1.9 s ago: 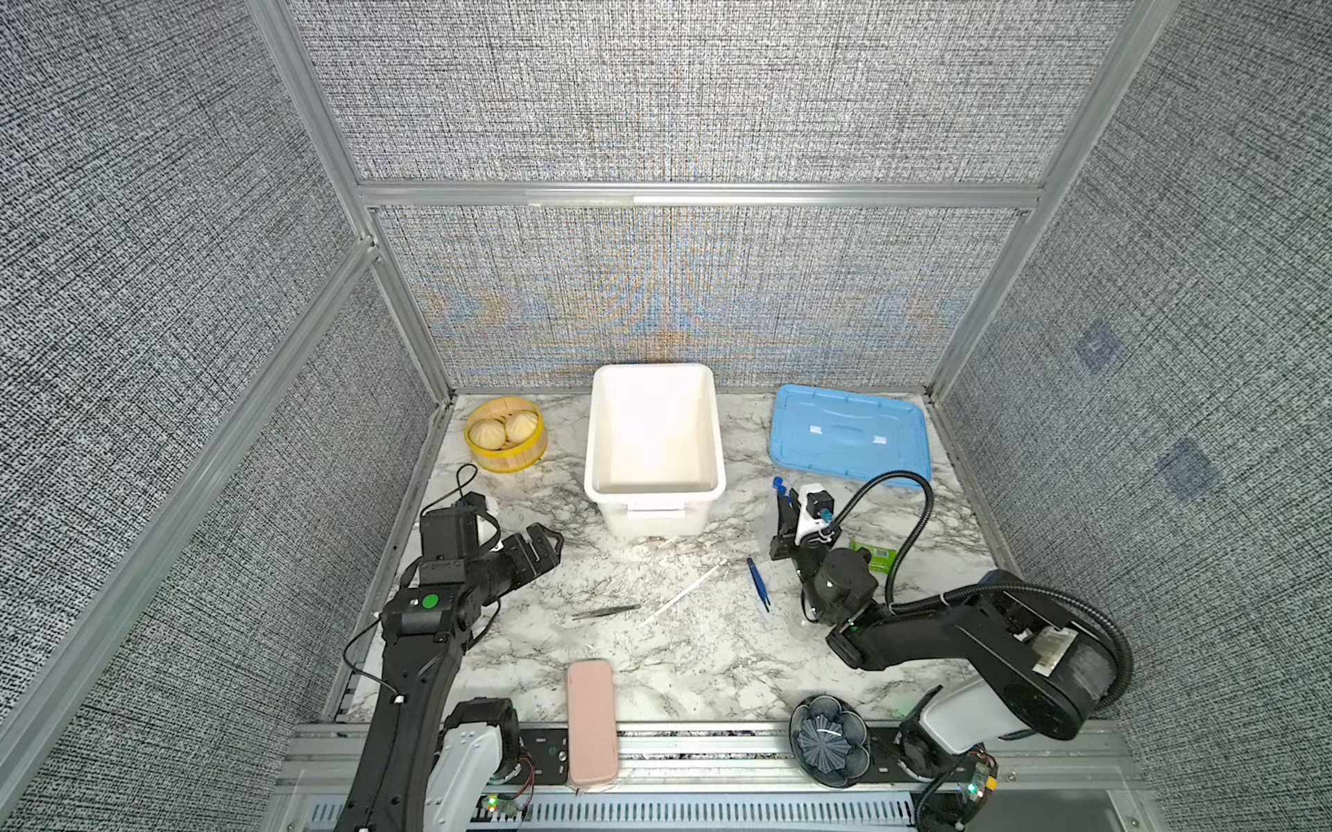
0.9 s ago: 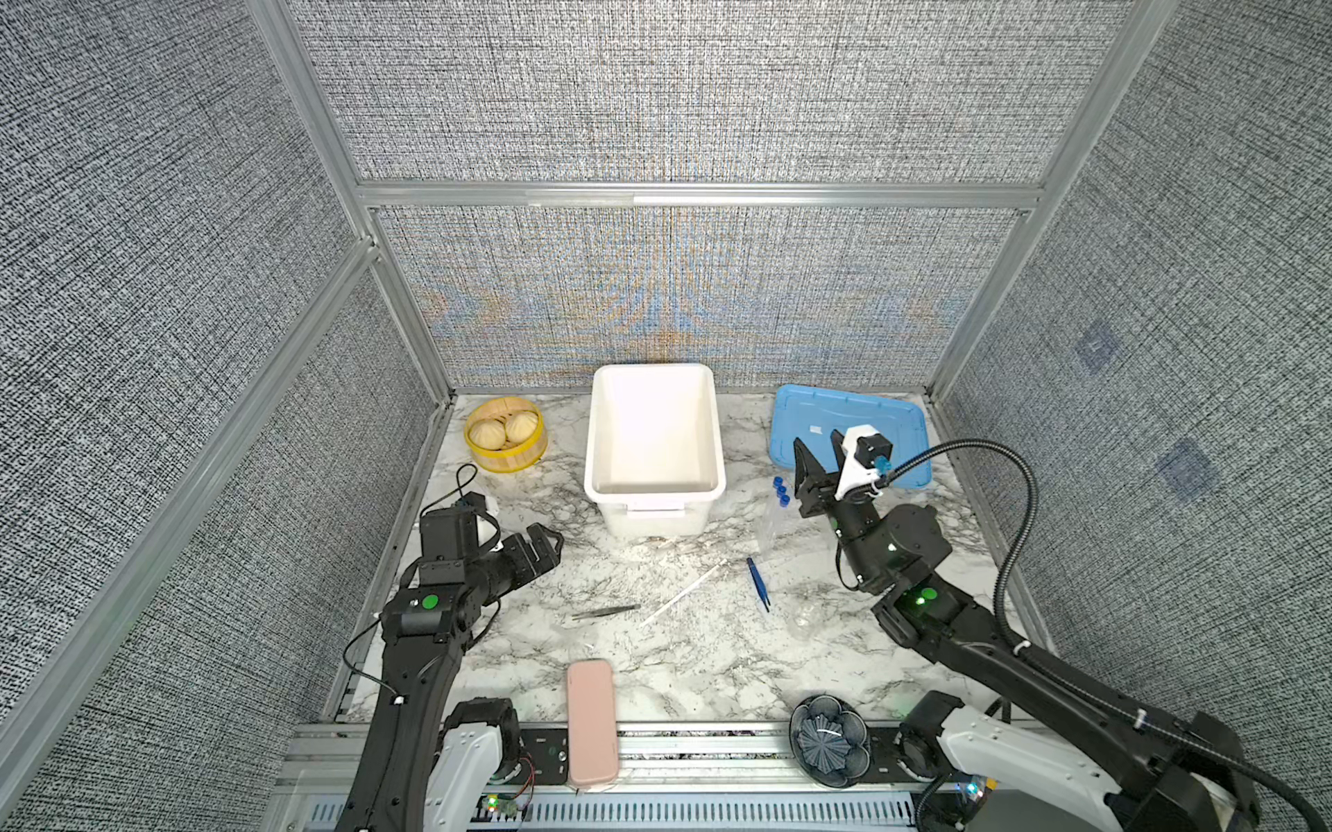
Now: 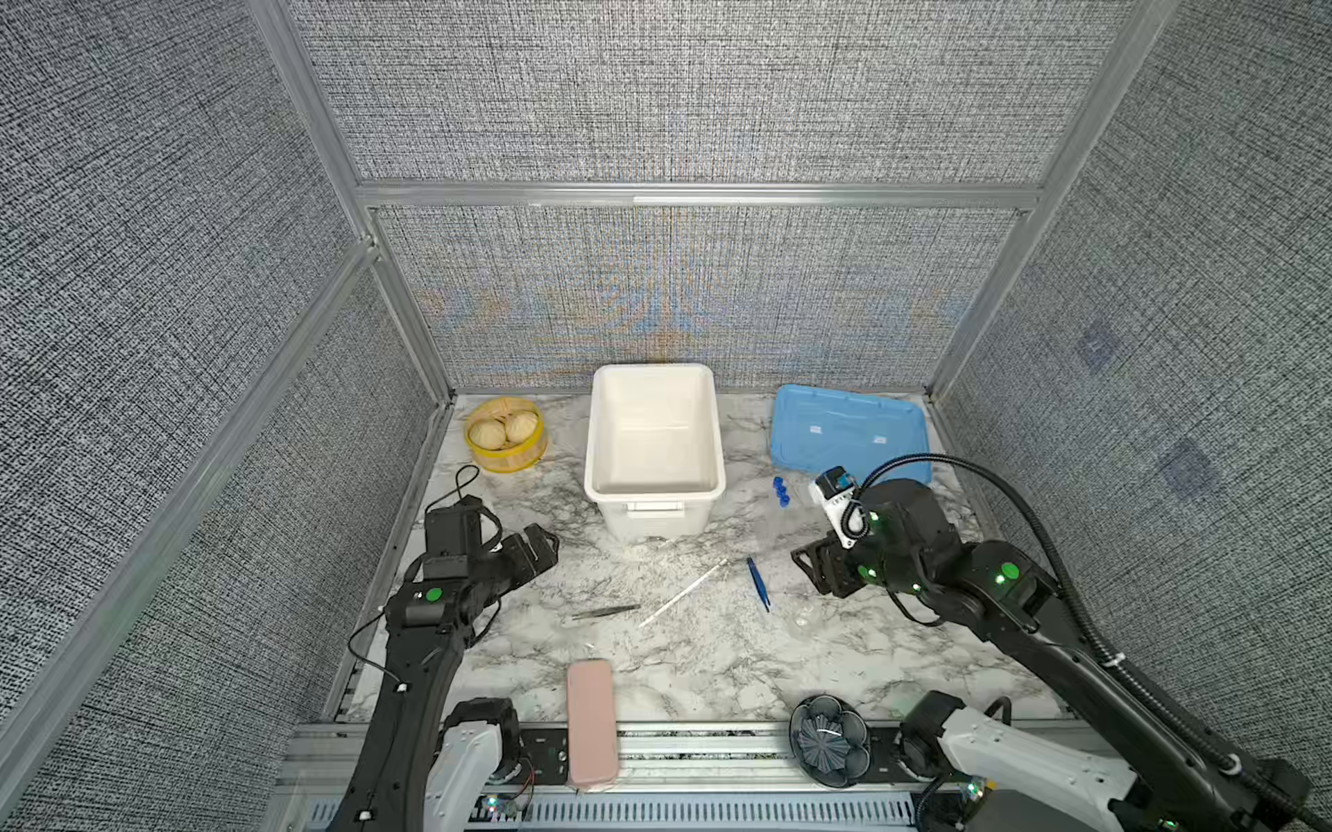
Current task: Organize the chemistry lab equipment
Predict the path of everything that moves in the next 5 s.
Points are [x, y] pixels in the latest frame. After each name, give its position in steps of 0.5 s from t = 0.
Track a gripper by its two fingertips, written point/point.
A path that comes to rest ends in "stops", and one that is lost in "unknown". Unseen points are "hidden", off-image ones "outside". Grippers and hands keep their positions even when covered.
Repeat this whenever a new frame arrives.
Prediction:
clear glass flask: hidden hidden hidden hidden hidden [830, 522] [830, 522] [829, 522] [828, 518] [802, 520] [725, 525]
robot's left gripper: [511, 570]/[556, 541] [507, 575]/[553, 545] [493, 553]/[539, 522] [507, 562]/[551, 531] [511, 556]/[554, 525] [507, 549]/[553, 521] [507, 551]/[553, 524] [504, 555]/[551, 528] [516, 575]/[560, 544] [516, 613]/[553, 577] [526, 617]/[562, 578]
robot's right gripper: [794, 557]/[826, 540] [774, 592]/[801, 578] [759, 588]/[784, 575] [804, 535]/[841, 529] [826, 521]/[846, 528] [823, 524]/[835, 527] [825, 528]/[830, 530] [823, 527]/[826, 529] [823, 522]/[838, 529] [805, 500]/[825, 499] [712, 525]/[728, 506]

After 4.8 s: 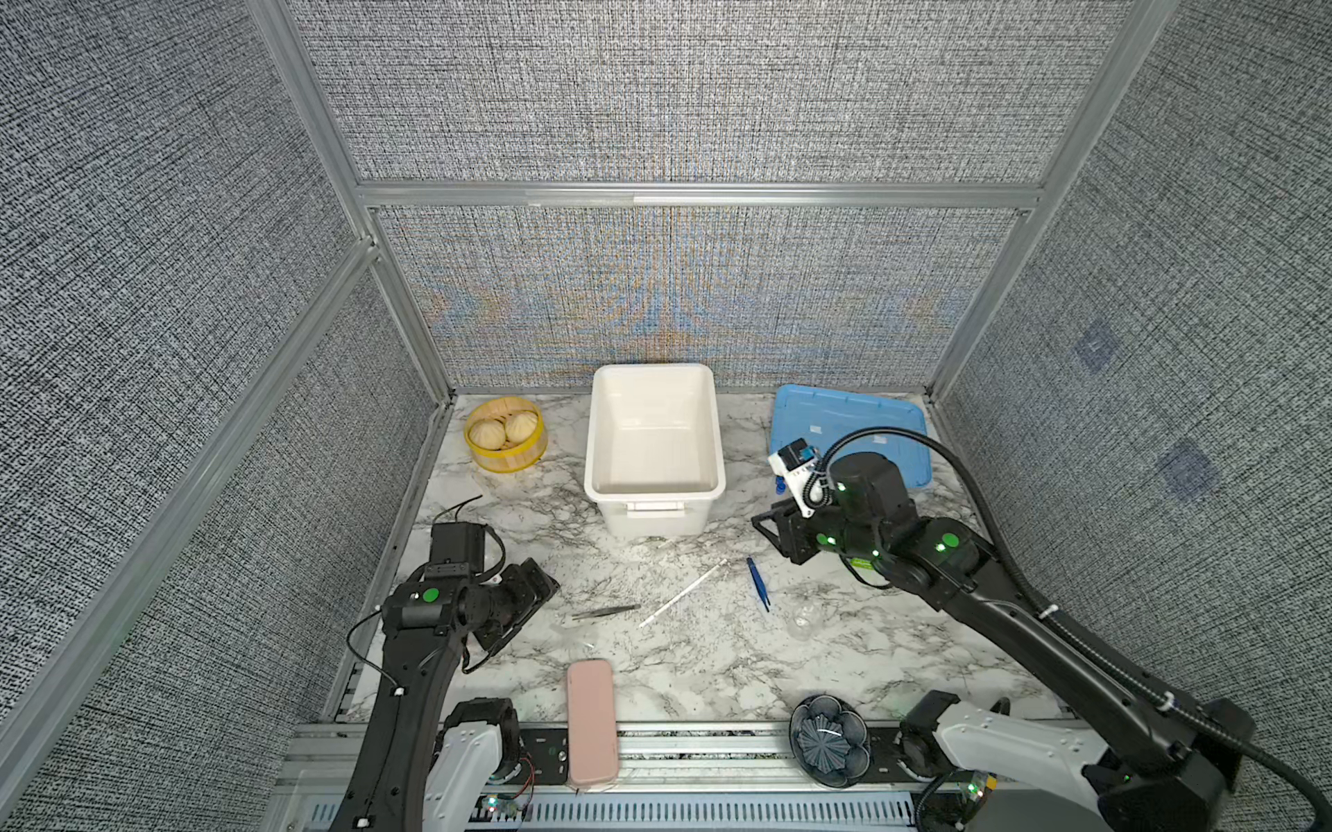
clear glass flask: [762, 528] [670, 520] [651, 505] hidden hidden hidden hidden [651, 508] stops
robot's left gripper: [521, 624]/[558, 586] [527, 614]/[563, 576] [520, 607]/[559, 569] [519, 604]/[557, 566] [520, 602]/[557, 563] [524, 596]/[561, 558] [515, 625]/[547, 587] [511, 619]/[544, 581] [514, 598]/[548, 563] [527, 585]/[559, 550] [529, 589]/[562, 555]
robot's right gripper: [751, 520]/[769, 509] [662, 517]/[676, 488] [645, 507]/[650, 495] [617, 508]/[622, 502] [589, 488]/[597, 485] [590, 484]/[607, 478] [600, 497]/[618, 480] [674, 568]/[691, 547] [827, 581]/[854, 580] [814, 613]/[832, 614] [809, 625]/[815, 625]

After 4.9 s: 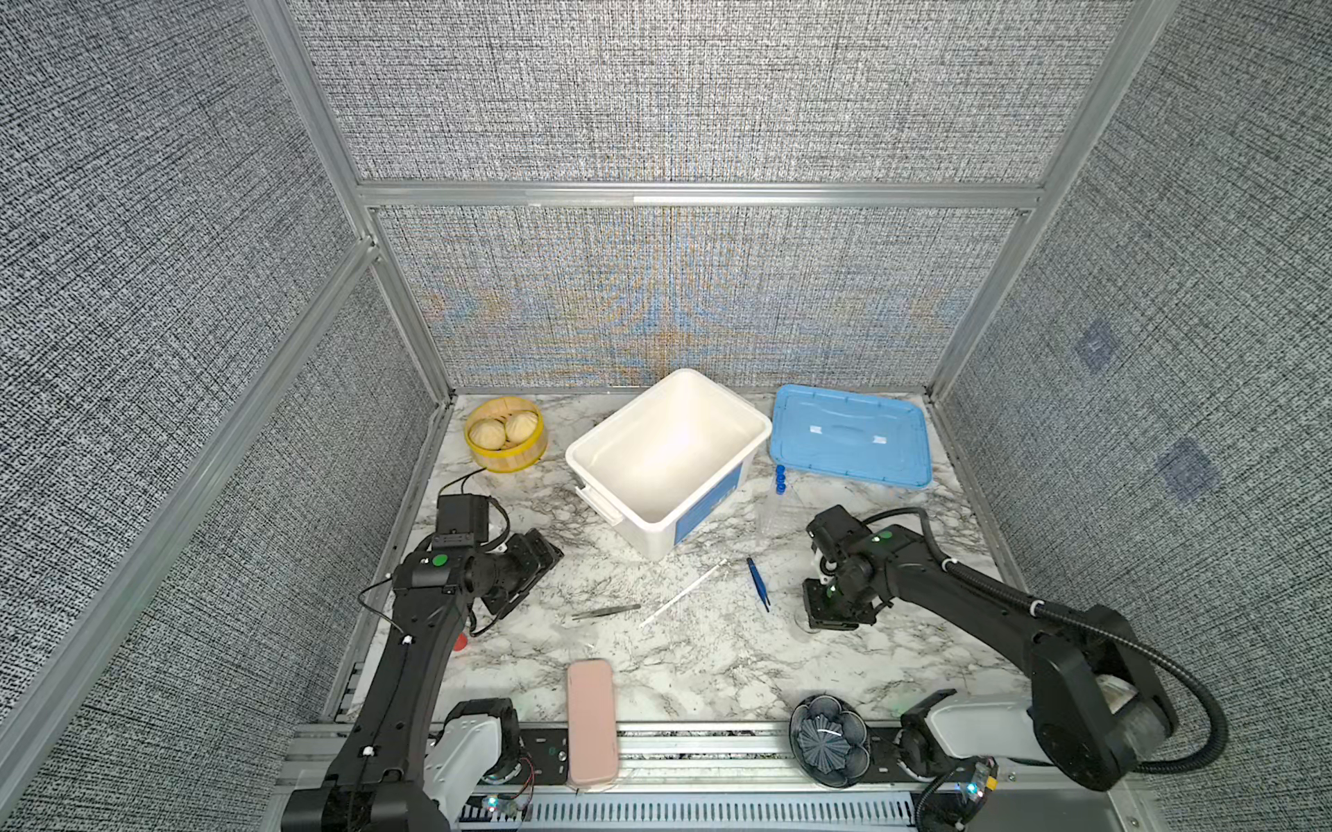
robot's left gripper: [528, 589]/[561, 555] [530, 589]/[563, 555] [541, 577]/[572, 544] [551, 562]/[577, 528] [550, 506]/[576, 472] [552, 493]/[584, 465] [573, 493]/[596, 474] [589, 502]/[604, 489] [592, 516]/[611, 500] [585, 518]/[609, 498] [565, 517]/[596, 495]
robot's right gripper: [810, 625]/[819, 625] [810, 603]/[812, 603] [749, 489]/[750, 489] [649, 455]/[649, 455] [650, 494]/[650, 494] [656, 505]/[657, 505] [662, 500]/[663, 500] [662, 505]/[663, 505] [666, 521]/[666, 521] [670, 523]/[671, 521] [663, 497]/[674, 482]

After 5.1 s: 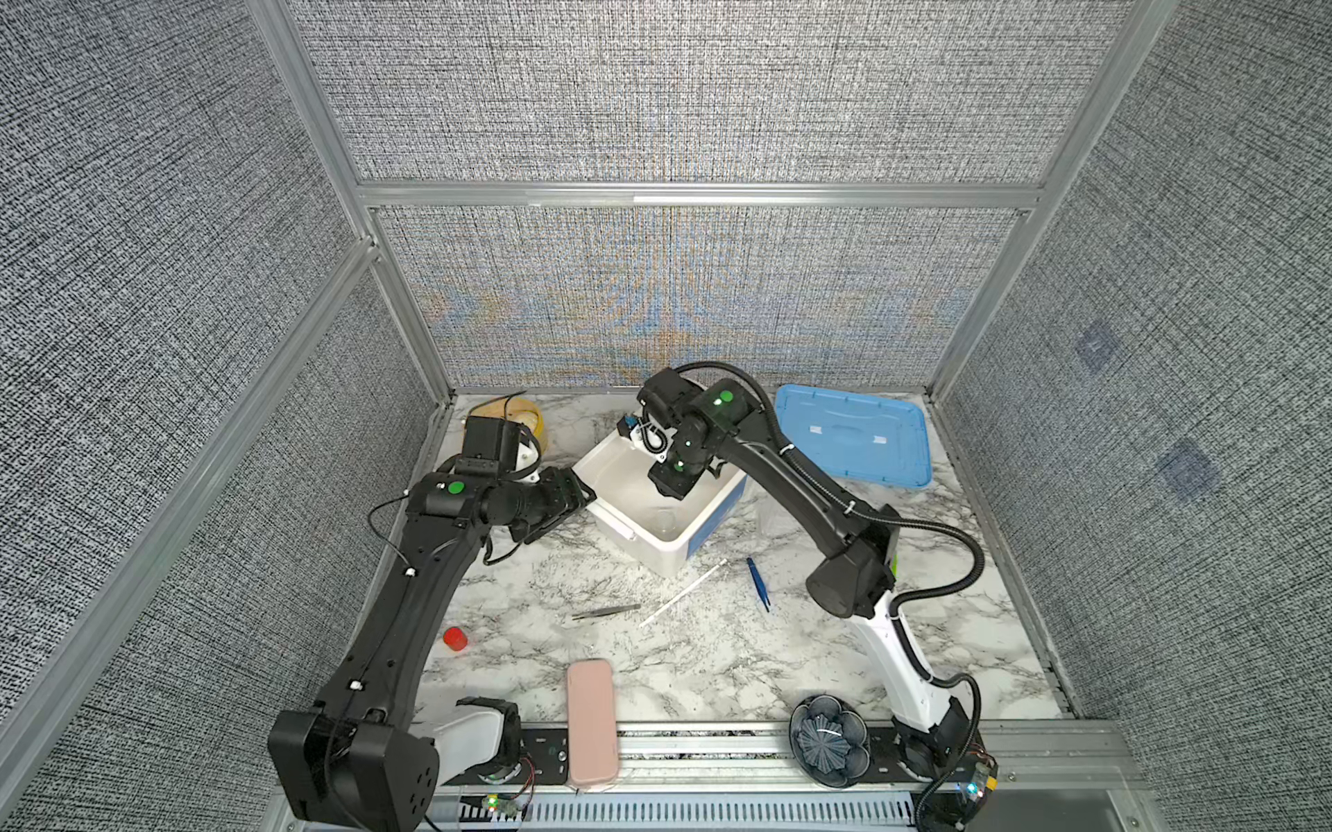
robot's left gripper: [562, 518]/[594, 496] [523, 536]/[566, 514] [531, 568]/[572, 545] [555, 562]/[590, 536] [563, 532]/[597, 503] [563, 541]/[597, 514] [557, 553]/[592, 528] [540, 560]/[577, 534] [540, 563]/[578, 537] stops
robot's right gripper: [663, 491]/[675, 474] [690, 501]/[705, 480] [702, 647]/[700, 620] [684, 647]/[676, 619] [676, 641]/[668, 612] [678, 636]/[671, 607] [671, 625]/[664, 596] [665, 623]/[661, 603] [681, 640]/[677, 624] [683, 639]/[678, 620] [687, 622]/[685, 600]

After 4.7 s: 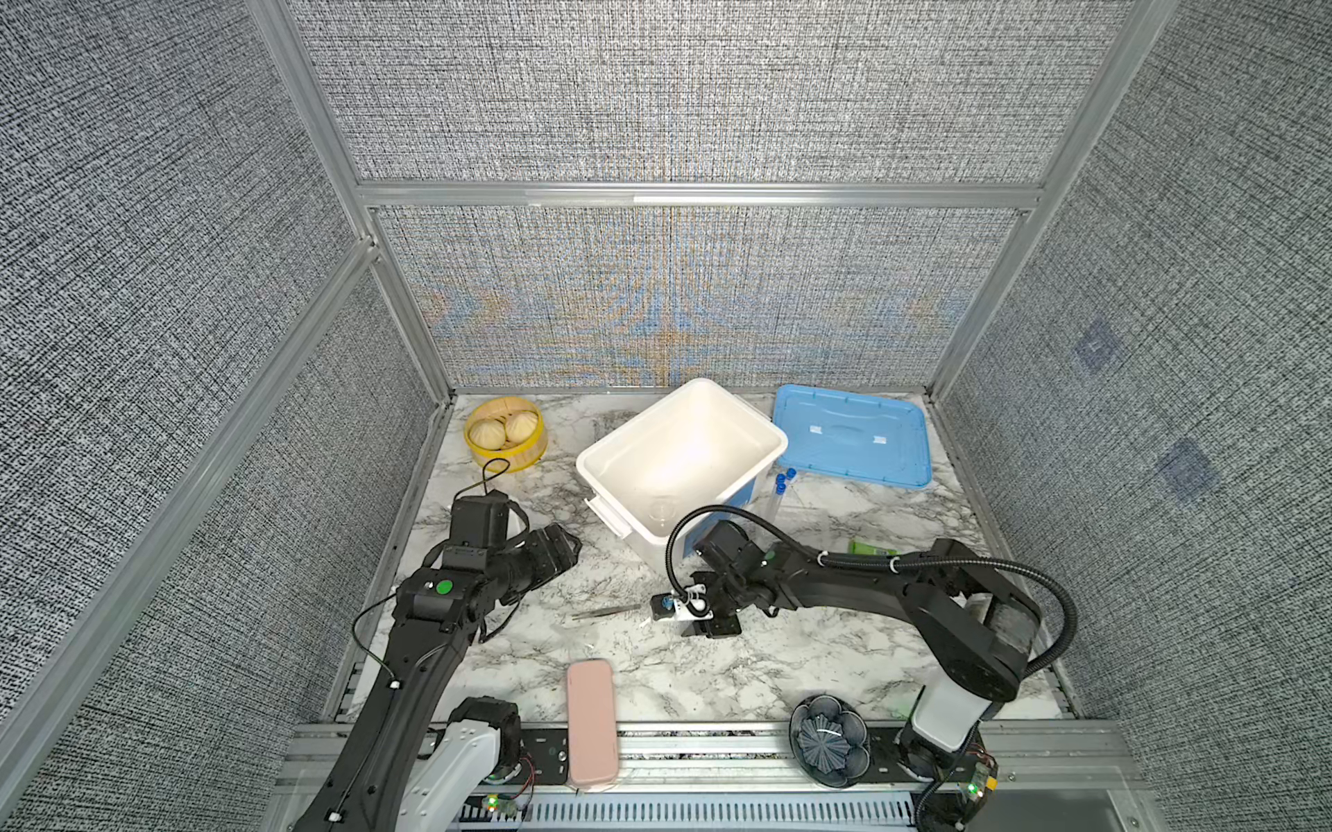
thin white pipette: [683, 595] [682, 596] [685, 604] [697, 623] [708, 638] [710, 642] [710, 641] [709, 640] [705, 632] [696, 609] [690, 598]
robot's left gripper: [541, 568]/[579, 543] [541, 570]/[579, 546] [541, 572]/[580, 548] [540, 573]/[579, 549] [549, 584]/[587, 562] [572, 598]/[603, 577] [586, 597]/[617, 577] [593, 602]/[624, 581] [606, 604]/[633, 581] [628, 603]/[653, 582] [647, 599]/[667, 584]
robot's right gripper: [684, 634]/[679, 615] [683, 614]/[683, 591] [676, 618]/[675, 596] [688, 641]/[685, 624] [698, 640]/[691, 618] [737, 642]/[724, 621] [735, 639]/[728, 629] [730, 632]/[730, 632] [717, 629]/[717, 629] [701, 611]/[701, 610] [690, 597]/[690, 597]

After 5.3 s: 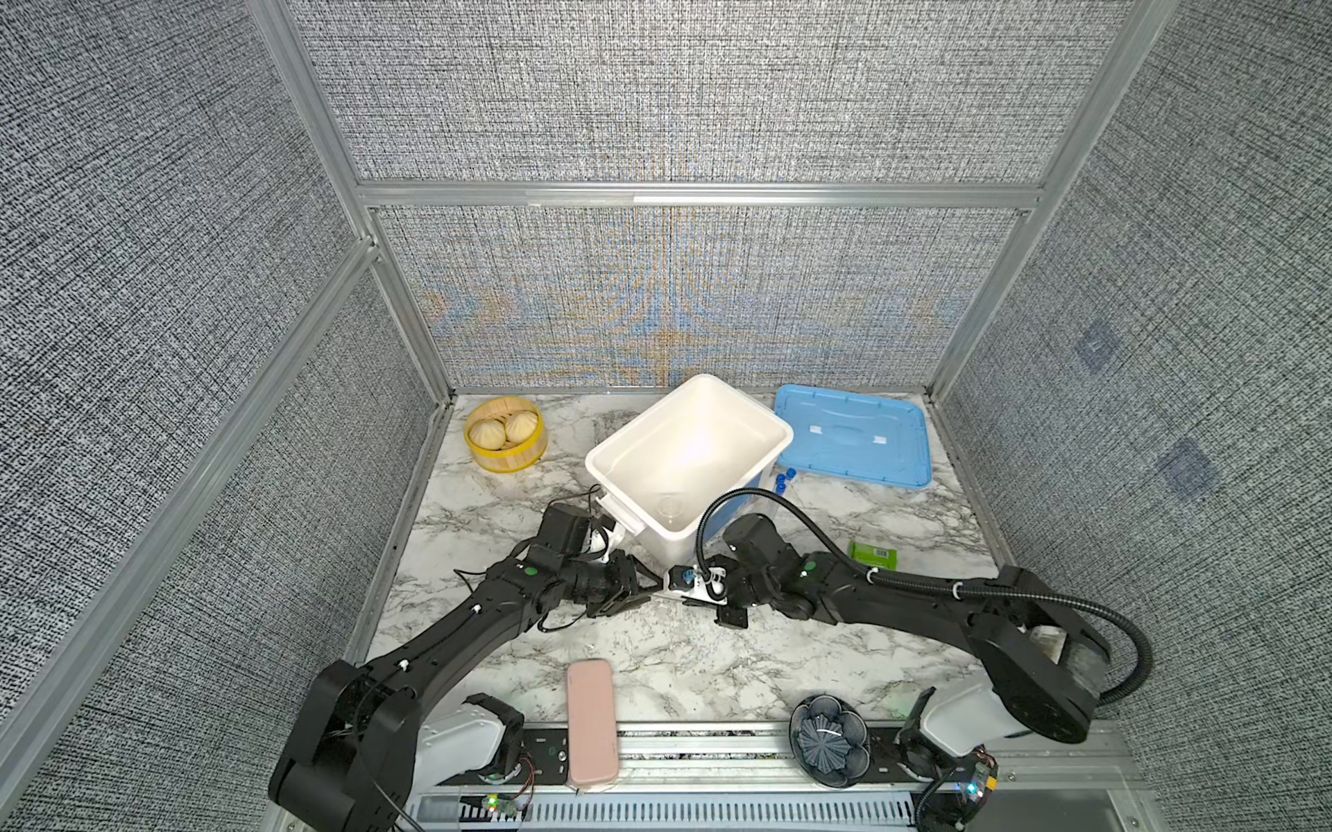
white plastic bin: [689, 468] [691, 466] [691, 466] [691, 466] [691, 466] [691, 466] [690, 467] [683, 471] [669, 477] [655, 481] [649, 483]
clear glass flask: [668, 508] [670, 505] [670, 505] [670, 505] [670, 505] [670, 505] [669, 506] [661, 509] [645, 515] [630, 519] [624, 520]
thin white pipette: [687, 599] [685, 599] [687, 603] [685, 589] [702, 545] [718, 486] [715, 452] [700, 461] [680, 483] [666, 499] [660, 507]
robot's left gripper: [651, 596]/[664, 585] [653, 590]/[657, 587] [648, 590]/[650, 589] [650, 584]/[652, 583] [634, 556]/[660, 544] [590, 520]/[626, 497] [597, 497]/[631, 477] [577, 492]/[602, 482] [560, 480]/[585, 475] [537, 471]/[561, 466] [535, 468]/[560, 463]
robot's right gripper: [685, 603]/[685, 602] [679, 603]/[679, 602] [677, 622]/[676, 601] [665, 595]/[665, 595] [682, 539]/[682, 538] [715, 449]/[715, 449] [707, 436]/[707, 435] [699, 448]/[699, 447] [679, 477]/[679, 476] [664, 500]/[664, 500] [659, 509]/[658, 508]

